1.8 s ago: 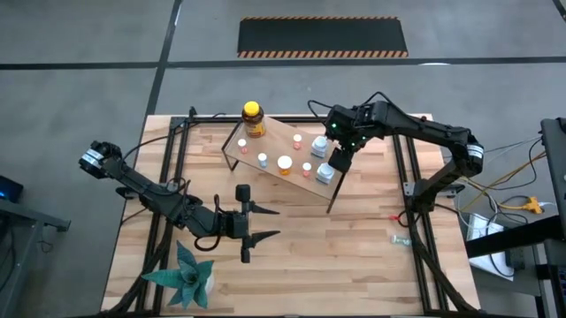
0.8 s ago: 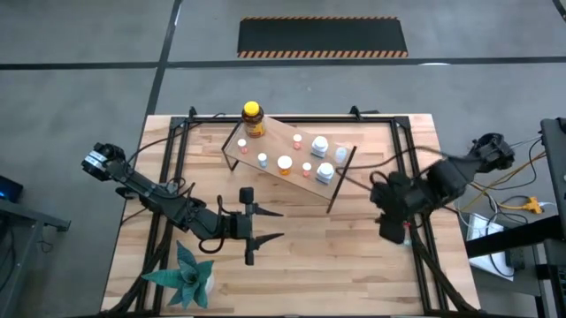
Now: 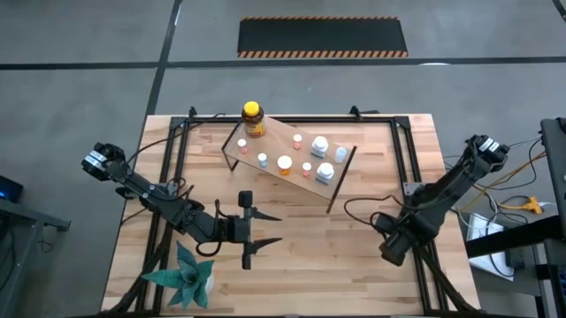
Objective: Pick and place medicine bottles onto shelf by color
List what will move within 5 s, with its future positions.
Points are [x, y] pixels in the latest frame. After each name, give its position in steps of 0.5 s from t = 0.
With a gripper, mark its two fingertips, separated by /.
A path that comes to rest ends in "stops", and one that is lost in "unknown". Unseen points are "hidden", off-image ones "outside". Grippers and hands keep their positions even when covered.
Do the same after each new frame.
robot's left gripper: [282, 221]/[282, 237] [282, 221]/[282, 237] [282, 221]/[282, 237] [282, 221]/[282, 237] [282, 222]/[282, 238] [284, 229]/[284, 246] [301, 249]/[301, 264] [302, 247]/[303, 261] [302, 247]/[303, 262] [301, 247]/[303, 262] [309, 241]/[312, 260]
robot's right gripper: [392, 248]/[399, 234] [392, 248]/[396, 235] [395, 247]/[398, 235] [394, 246]/[395, 242] [367, 253]/[368, 249] [317, 265]/[317, 259] [299, 249]/[301, 244] [301, 248]/[302, 242] [301, 250]/[303, 241] [314, 257]/[315, 245] [329, 243]/[331, 231]

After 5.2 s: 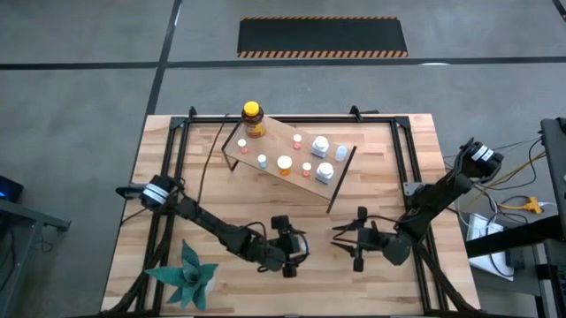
small green bottle with white cap: [304, 246] [304, 246] [304, 246] [304, 246] [291, 192] [280, 145] [275, 133] [277, 139] stops
robot's left gripper: [306, 235]/[309, 254] [306, 238]/[309, 257] [306, 241]/[308, 253] [307, 244]/[308, 250] [304, 223]/[305, 230] [277, 127]/[281, 132] [274, 127]/[278, 131] [276, 131]/[280, 135] [274, 132]/[278, 137] [272, 129]/[278, 135] [271, 139]/[275, 148]

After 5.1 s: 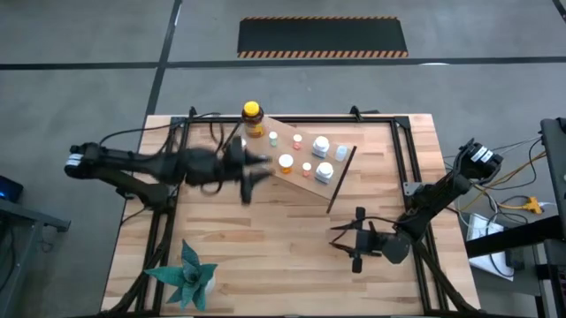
robot's left gripper: [273, 157]/[275, 167] [263, 240]/[260, 252] [244, 223]/[243, 234] [226, 194]/[226, 205] [215, 182]/[216, 192] stops
robot's right gripper: [329, 242]/[330, 230] [319, 235]/[319, 222] [329, 221]/[328, 211] [349, 197]/[350, 190] [362, 171]/[362, 171] [369, 181]/[369, 181] [365, 175]/[365, 175] [366, 171]/[366, 171] [360, 163]/[360, 163] stops

